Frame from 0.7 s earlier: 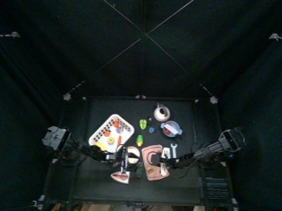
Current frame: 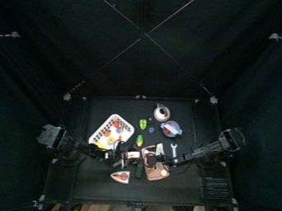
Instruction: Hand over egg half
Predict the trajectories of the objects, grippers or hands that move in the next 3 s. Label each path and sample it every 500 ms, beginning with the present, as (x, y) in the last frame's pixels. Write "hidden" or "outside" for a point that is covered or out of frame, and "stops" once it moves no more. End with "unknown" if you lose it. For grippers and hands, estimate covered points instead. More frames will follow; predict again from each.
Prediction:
robot's left gripper: (137, 153) (143, 153) (143, 150) (142, 148) (145, 150) stops

